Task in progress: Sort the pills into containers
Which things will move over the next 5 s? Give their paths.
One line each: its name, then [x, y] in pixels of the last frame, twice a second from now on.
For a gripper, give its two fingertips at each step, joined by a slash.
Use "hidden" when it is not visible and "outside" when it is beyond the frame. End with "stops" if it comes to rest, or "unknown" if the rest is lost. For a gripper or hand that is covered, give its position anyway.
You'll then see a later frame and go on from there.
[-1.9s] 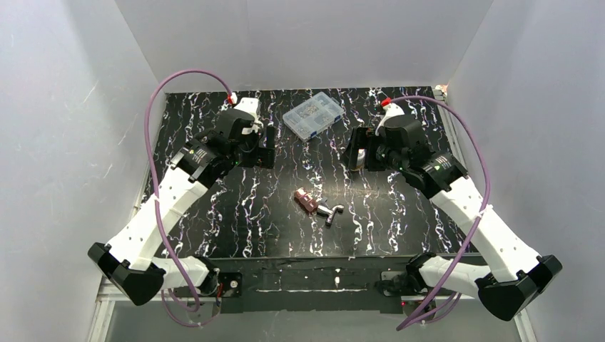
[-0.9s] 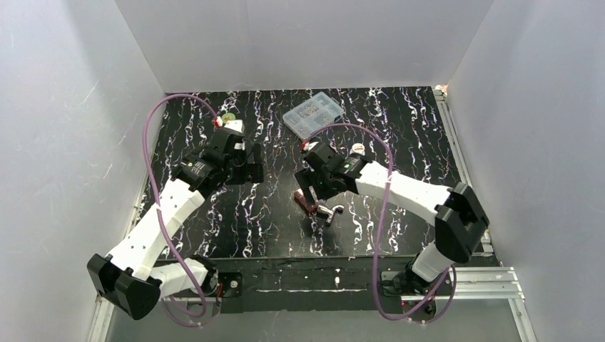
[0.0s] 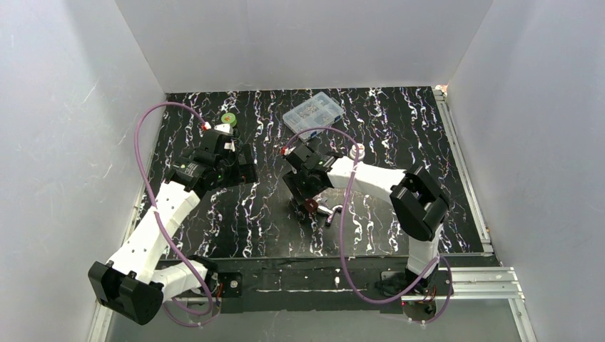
dark red pill box: [305, 200] [305, 200] [304, 201] [304, 190] [303, 179] [303, 167] [303, 168] [303, 169] [303, 171] stops
left gripper: [254, 181]/[248, 145] [254, 181]/[248, 145] [256, 182]/[249, 146] [264, 179]/[262, 149] [272, 174]/[275, 152] [281, 170]/[289, 155] [287, 168]/[293, 156] [293, 166]/[297, 157] stops
right gripper: [307, 206]/[289, 184] [299, 205]/[309, 194] [299, 205]/[310, 195] [298, 194]/[309, 184] [298, 181]/[307, 172] [298, 169]/[305, 159] [298, 169]/[306, 160] [299, 170]/[306, 161] [299, 171]/[306, 162] [301, 170]/[308, 159] [305, 172]/[311, 154]

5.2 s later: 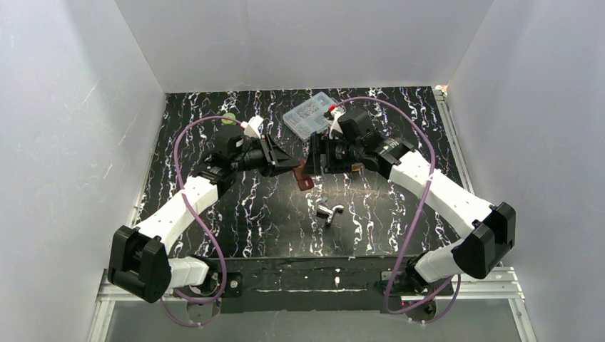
dark red pill box: [302, 176] [300, 179] [300, 180] [302, 179] [302, 179] [302, 179] [303, 178] [305, 176] [305, 176] [304, 178] [298, 188]
left gripper: [297, 167]/[299, 162] [295, 171]/[297, 165] [296, 171]/[297, 165] [296, 170]/[298, 165] [296, 170]/[298, 166] [296, 171]/[298, 166] [298, 169]/[299, 165] [299, 168]/[301, 163] [300, 168]/[302, 163] [290, 175]/[297, 167] [264, 188]/[283, 175]
right gripper: [307, 174]/[312, 151] [300, 182]/[295, 153] [299, 185]/[291, 154] [306, 180]/[301, 160] [315, 174]/[315, 167] [316, 174]/[317, 167] [316, 172]/[318, 165] [316, 171]/[320, 162] [315, 170]/[319, 163] [314, 170]/[317, 166] [306, 180]/[308, 176]

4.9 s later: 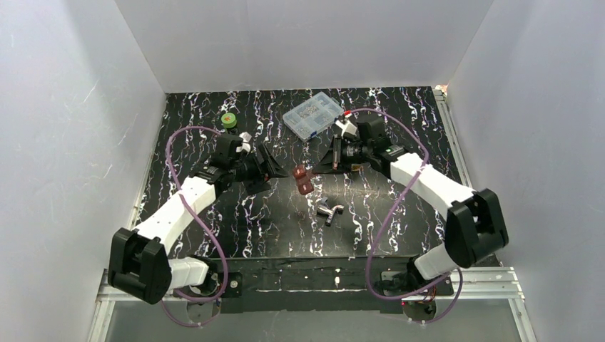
dark red pill box: [302, 180] [287, 205] stops
green and black pill bottle: [230, 125] [230, 125] [230, 125] [230, 125] hidden [230, 125] [230, 125] [235, 133] [247, 152] [253, 172] [257, 186]
green bottle cap: [228, 118] [228, 118] [228, 118] [228, 118] hidden [228, 118] [228, 119] [233, 126] [245, 145] [251, 165] [255, 180]
left gripper: [270, 189]/[288, 175] [251, 186]/[270, 175] [250, 187]/[269, 177] [247, 181]/[266, 171] [238, 140]/[255, 128] [234, 125]/[252, 115] [228, 121]/[247, 114] [226, 128]/[244, 124] [237, 147]/[255, 143] [244, 167]/[262, 164] [247, 181]/[267, 176]
right gripper: [312, 173]/[315, 168] [295, 196]/[295, 191] [299, 197]/[295, 193] [309, 194]/[292, 190] [312, 176]/[290, 175] [319, 174]/[296, 172] [322, 173]/[300, 173] [325, 174]/[302, 174] stops

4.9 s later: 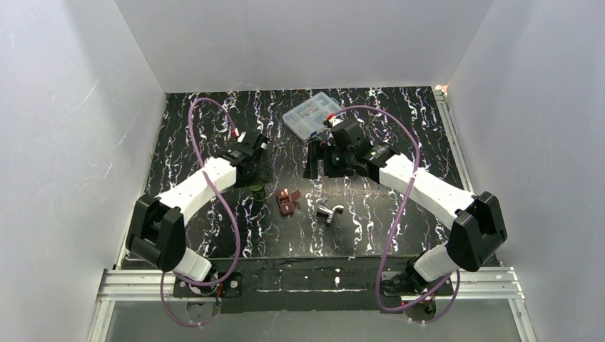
green and black pill bottle: [257, 186] [257, 186] [257, 186] [257, 186] [257, 186] [273, 165] [299, 163] [309, 174] [308, 177] stops
green bottle cap: [255, 180] [255, 180] [255, 180] [255, 180] [255, 180] [273, 158] [302, 155] [314, 165] stops
left gripper: [248, 183]/[267, 180] [240, 174]/[264, 167] [212, 180]/[236, 163] [194, 188]/[220, 162] [191, 195]/[220, 166] [214, 182]/[238, 162] [267, 199]/[288, 181] [296, 208]/[315, 187] [299, 202]/[319, 182] [311, 199]/[312, 175] [321, 193]/[302, 169]
right gripper: [326, 177]/[304, 178] [312, 177]/[292, 180] [283, 175]/[265, 181] [266, 176]/[249, 183] [265, 180]/[248, 184] [282, 157]/[266, 160] [310, 155]/[294, 156] [322, 163]/[306, 165] [321, 165]/[306, 167] [316, 170]/[313, 161] [314, 174]/[312, 160]

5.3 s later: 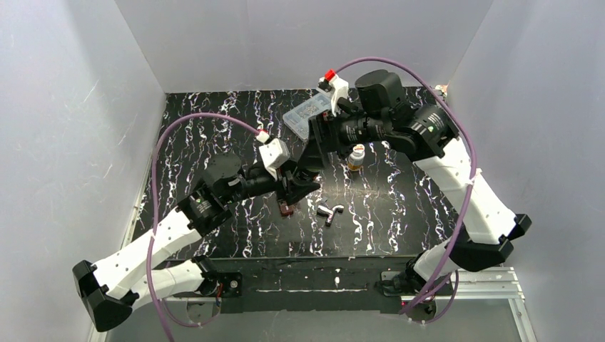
green and black pill bottle: [304, 174] [309, 170] [307, 171] [305, 172] [300, 174] [301, 170] [299, 164] [297, 161] [294, 166] stops
green bottle cap: [314, 163] [317, 159] [316, 159] [314, 161] [311, 166] [311, 160] [307, 153] [304, 151] [303, 156] stops
left gripper: [319, 186]/[298, 167] [317, 181]/[298, 165] [315, 180]/[297, 166] [314, 184]/[295, 167] [314, 192]/[291, 166] [312, 181]/[290, 164] [307, 173]/[289, 161] [305, 171]/[287, 159] [306, 180]/[284, 163] stops
right gripper: [316, 172]/[302, 162] [333, 150]/[305, 149] [327, 154]/[305, 151] [319, 161]/[308, 155] [313, 171]/[313, 159] [321, 156]/[298, 152] [319, 152]/[298, 147] [312, 154]/[299, 147] [307, 163]/[304, 150] [305, 170]/[310, 150] [309, 167]/[308, 149]

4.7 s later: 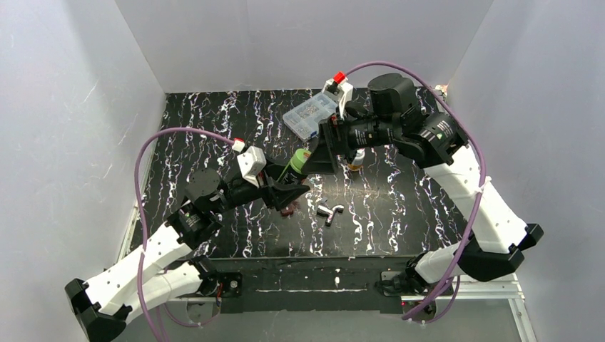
green and black pill bottle: [293, 169] [296, 167] [298, 165] [298, 163] [293, 166] [292, 170] [285, 177] [280, 179] [276, 177] stops
green bottle cap: [302, 159] [304, 156] [306, 153] [306, 152] [303, 155] [309, 147] [316, 137] [323, 155] [323, 166] [320, 172] [320, 173]
left gripper: [309, 188]/[283, 164] [308, 181]/[285, 163] [306, 174]/[288, 162] [306, 173]/[288, 160] [306, 178]/[283, 162] [305, 184]/[280, 166] [299, 191]/[275, 172] [295, 194]/[270, 175] [292, 191]/[265, 173] stops
right gripper: [305, 172]/[313, 148] [312, 162]/[304, 149] [318, 153]/[296, 149] [313, 156]/[300, 149] [307, 160]/[300, 151] [308, 155]/[310, 142] [314, 144]/[314, 133] [328, 155]/[315, 155] [331, 165]/[316, 166] [333, 163]/[307, 163] [331, 138]/[306, 134]

